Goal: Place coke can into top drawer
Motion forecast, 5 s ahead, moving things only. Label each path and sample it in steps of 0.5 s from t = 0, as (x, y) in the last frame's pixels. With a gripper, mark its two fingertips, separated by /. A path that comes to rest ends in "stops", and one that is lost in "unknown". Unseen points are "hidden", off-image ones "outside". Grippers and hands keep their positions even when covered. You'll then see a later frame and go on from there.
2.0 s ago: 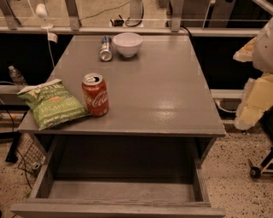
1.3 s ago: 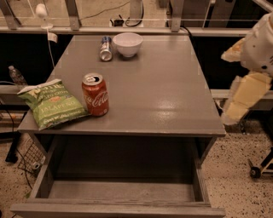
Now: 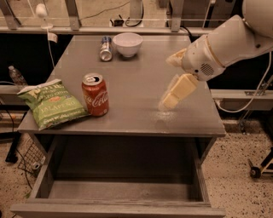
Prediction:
red coke can: (96, 95) (96, 95) (96, 95) (96, 95) (96, 95) (95, 94) (94, 93) (103, 93) (108, 104) (112, 119) (116, 134)
robot gripper: (162, 108)/(167, 60) (145, 102)/(152, 54) (134, 101)/(141, 53) (113, 103)/(121, 58) (101, 105)/(109, 62) (96, 105)/(103, 66) (88, 99)/(95, 76) (96, 100)/(103, 75) (101, 111)/(109, 85) (105, 128)/(113, 99) (110, 144)/(117, 113)

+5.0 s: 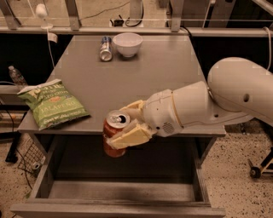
red coke can: (116, 134) (117, 145) (118, 156) (116, 162) (116, 167) (115, 169) (114, 170) (113, 170) (112, 171) (113, 172) (114, 173)
robot gripper: (110, 144)/(117, 113) (110, 155)/(118, 125) (110, 167)/(118, 137) (109, 173)/(116, 144) (108, 178)/(116, 151) (107, 179)/(115, 153) (107, 180)/(114, 154) (105, 179)/(112, 155) (105, 181)/(112, 157) (104, 188)/(115, 151) (104, 195)/(119, 146)

